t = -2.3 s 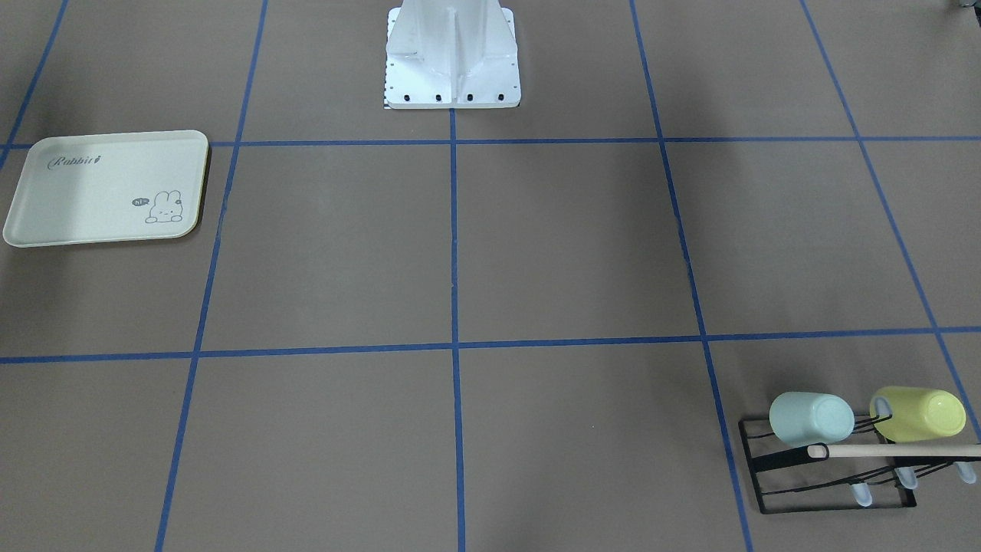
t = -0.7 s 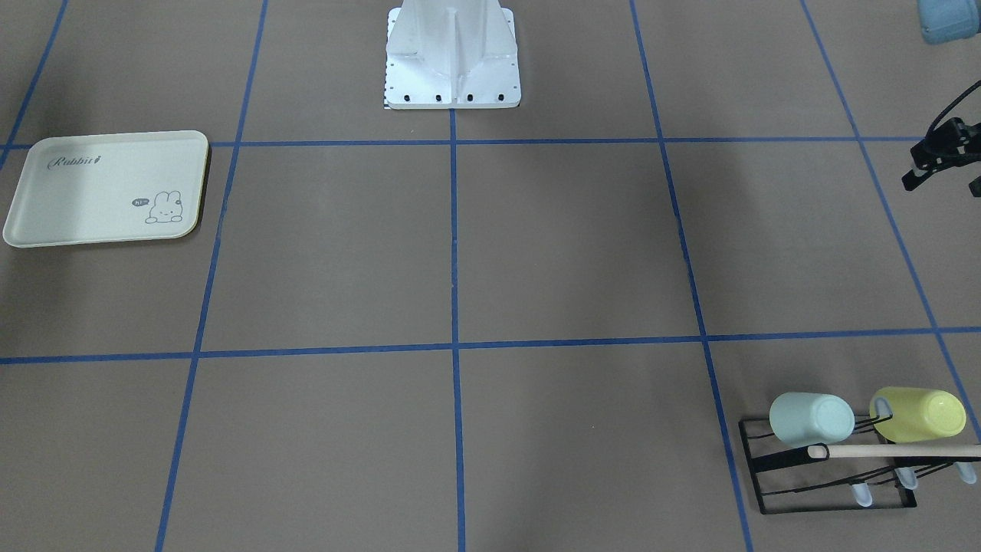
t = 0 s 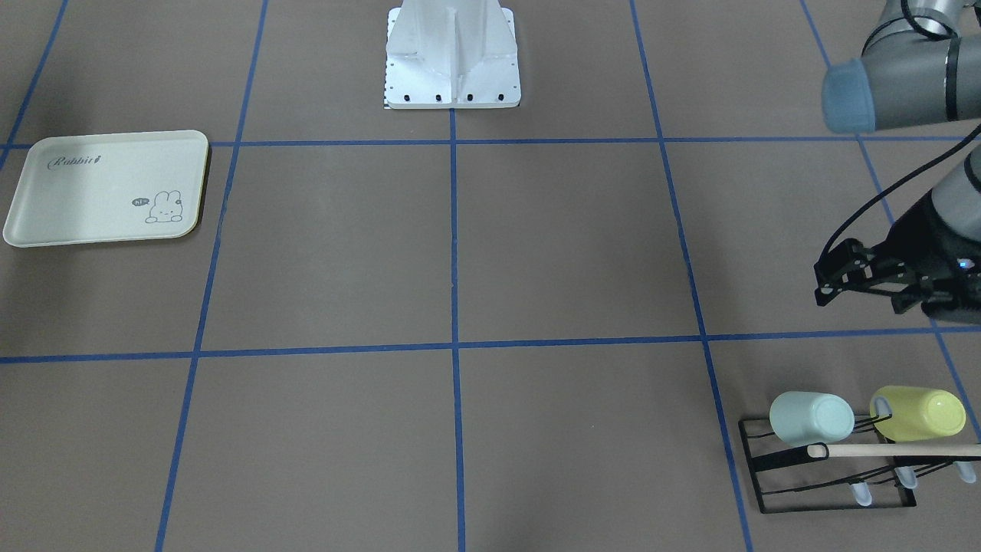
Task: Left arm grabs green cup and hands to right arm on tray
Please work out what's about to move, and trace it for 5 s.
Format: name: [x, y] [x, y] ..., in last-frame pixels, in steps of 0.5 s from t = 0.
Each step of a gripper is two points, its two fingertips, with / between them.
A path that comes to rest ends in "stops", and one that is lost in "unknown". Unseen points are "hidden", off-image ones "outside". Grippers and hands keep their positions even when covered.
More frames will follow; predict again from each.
pale green cup: [811, 419] [811, 419] [811, 419] [811, 419] [814, 414] [831, 389] [847, 363] [748, 301] [602, 225] [506, 180] [455, 149]
robot's left gripper: [894, 304]/[823, 296] [875, 388]/[804, 382] [855, 403]/[788, 398] [851, 417]/[784, 413] [851, 425]/[790, 421] [867, 425]/[817, 423] [892, 378]/[835, 376] [847, 304]/[793, 307] [651, 217]/[607, 221] [524, 171]/[486, 170] [472, 153]/[439, 143]
robot's right gripper: outside outside outside outside outside outside outside outside outside [78, 212]/[27, 233] [219, 218]/[170, 240]

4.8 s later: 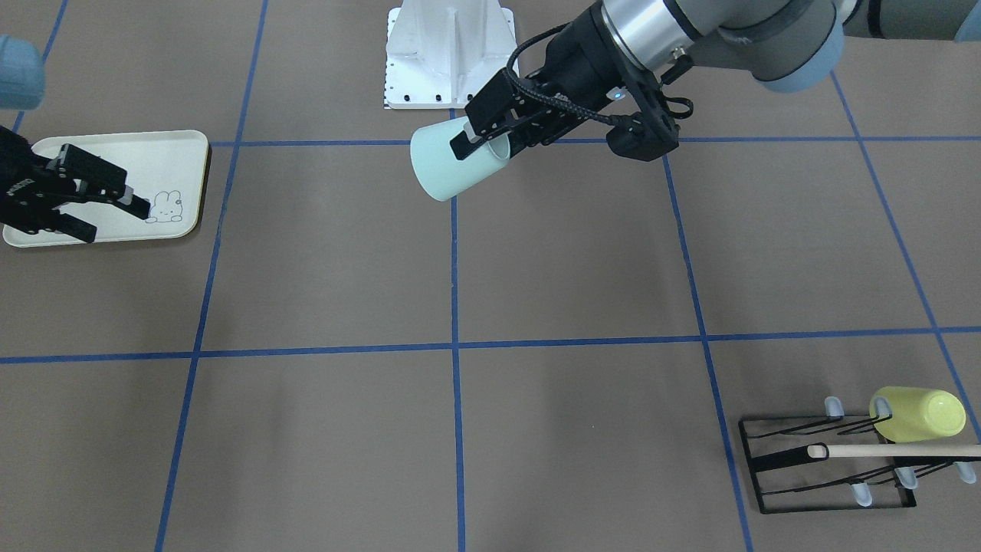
pale green cup: [458, 158] [450, 138] [443, 119] [434, 97] [424, 70] [413, 44] [396, 44] [380, 44] [364, 52] [347, 75] [330, 97]
robot's left gripper: [492, 158]/[456, 152] [477, 148]/[452, 134] [476, 142]/[467, 132] [452, 103]/[448, 95] [436, 64]/[433, 55] [430, 60]/[427, 51] [409, 56]/[405, 48] [398, 60]/[393, 55] [387, 58]/[382, 54] [406, 60]/[401, 51] [486, 86]/[486, 76]
robot's right gripper: [150, 215]/[99, 237] [277, 198]/[237, 222] [311, 130]/[292, 165] [347, 89]/[339, 128] [361, 82]/[362, 119] [361, 63]/[366, 102] [366, 51]/[371, 90] [372, 50]/[376, 76] [371, 55]/[373, 64] [362, 58]/[363, 60] [344, 71]/[345, 73]

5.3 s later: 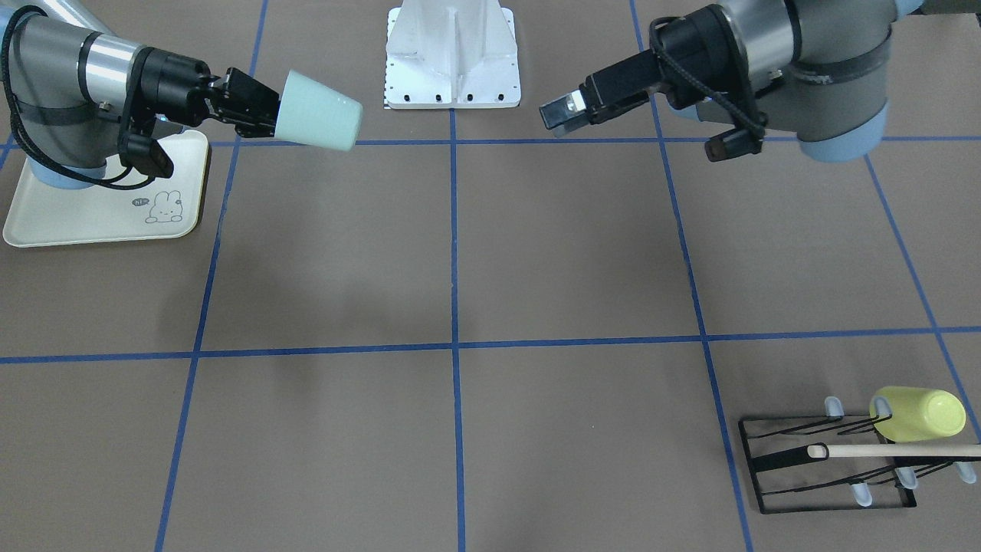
pale green cup: [319, 112] [242, 149] [165, 186] [135, 190] [117, 185] [100, 181] stops
robot's left gripper: [552, 130]/[544, 119] [686, 179]/[680, 169] [776, 217]/[768, 210] [797, 235]/[782, 231] [798, 235]/[782, 231] [797, 237]/[781, 234] [803, 246]/[784, 247] [882, 267]/[848, 266] outside/[967, 255] outside outside
robot's right gripper: [317, 130]/[317, 131] [247, 201]/[246, 202] [150, 210]/[148, 210] [89, 169]/[87, 169] [79, 172]/[77, 172] [85, 178]/[75, 178] [68, 162]/[23, 166] [11, 170]/outside outside outside outside

